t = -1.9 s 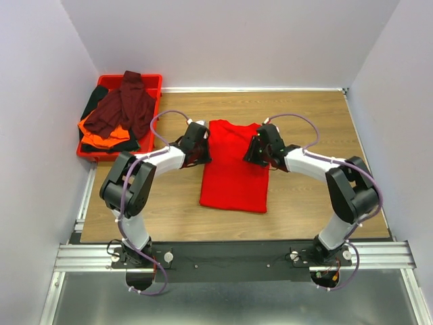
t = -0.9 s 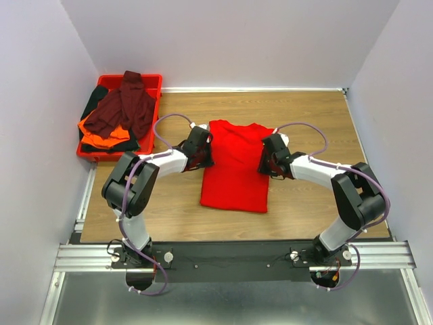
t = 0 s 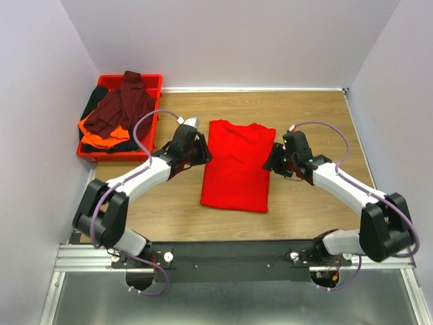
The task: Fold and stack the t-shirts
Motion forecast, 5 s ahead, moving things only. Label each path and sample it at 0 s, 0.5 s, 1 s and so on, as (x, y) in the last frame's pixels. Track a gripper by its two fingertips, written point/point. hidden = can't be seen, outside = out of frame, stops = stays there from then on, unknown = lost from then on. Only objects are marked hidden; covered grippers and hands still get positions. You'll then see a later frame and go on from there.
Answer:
robot's left gripper: (206, 158)/(212, 157) (192, 193)/(203, 191) (199, 202)/(208, 201) (200, 203)/(207, 202) (202, 202)/(206, 201) (208, 201)/(208, 201) (211, 209)/(211, 209) (210, 198)/(210, 198) (210, 181)/(210, 181) (211, 169)/(211, 169) (211, 153)/(211, 153)
robot's right gripper: (264, 167)/(275, 171) (264, 200)/(273, 205) (263, 206)/(271, 211) (262, 209)/(269, 213) (262, 208)/(266, 211) (265, 208)/(265, 208) (268, 207)/(268, 207) (273, 197)/(273, 197) (269, 185)/(269, 185) (267, 168)/(267, 168) (265, 155)/(265, 155)

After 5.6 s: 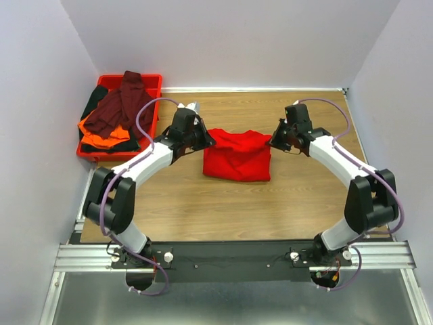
red t-shirt: (237, 156) (237, 148) (235, 143) (235, 143) (235, 142) (237, 139) (242, 137) (242, 137) (242, 137) (242, 137) (259, 136)
robot's left gripper: (215, 141)/(215, 141) (216, 127)/(216, 127) (203, 121)/(211, 117) (209, 118)/(209, 118) (218, 127)/(218, 127) (208, 123)/(208, 123) (208, 115)/(209, 115) (209, 105)/(210, 104) (207, 110)/(208, 109) (204, 117)/(205, 117) (202, 120)/(203, 120)
robot's right gripper: (268, 143)/(268, 143) (267, 128)/(267, 128) (259, 121)/(268, 126) (261, 121)/(265, 122) (254, 128)/(257, 130) (258, 124)/(261, 126) (262, 115)/(271, 121) (268, 124)/(280, 130) (265, 132)/(277, 137) (266, 138)/(266, 138) (279, 141)/(279, 141)

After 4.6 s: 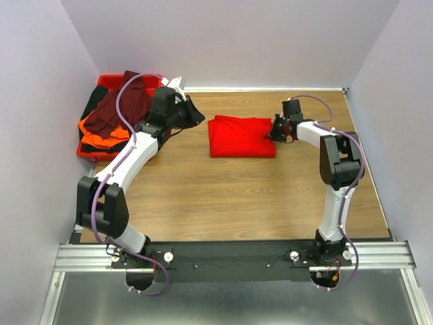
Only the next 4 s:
red t-shirt: (242, 137) (263, 136) (313, 151) (338, 173) (342, 182) (343, 188) stops
robot's left gripper: (203, 117)/(204, 117) (203, 120)/(203, 120) (204, 123)/(204, 123) (204, 125)/(204, 125) (204, 126)/(204, 126) (205, 128)/(205, 128) (204, 127)/(204, 127) (195, 127)/(195, 127) (192, 131)/(193, 131)
robot's right gripper: (266, 138)/(266, 138) (289, 143)/(289, 143) (331, 171)/(331, 171) (356, 196)/(356, 196) (361, 202)/(362, 207) (361, 189)/(369, 209) (343, 160)/(355, 181) (258, 135)/(277, 144) (244, 138)/(264, 142)

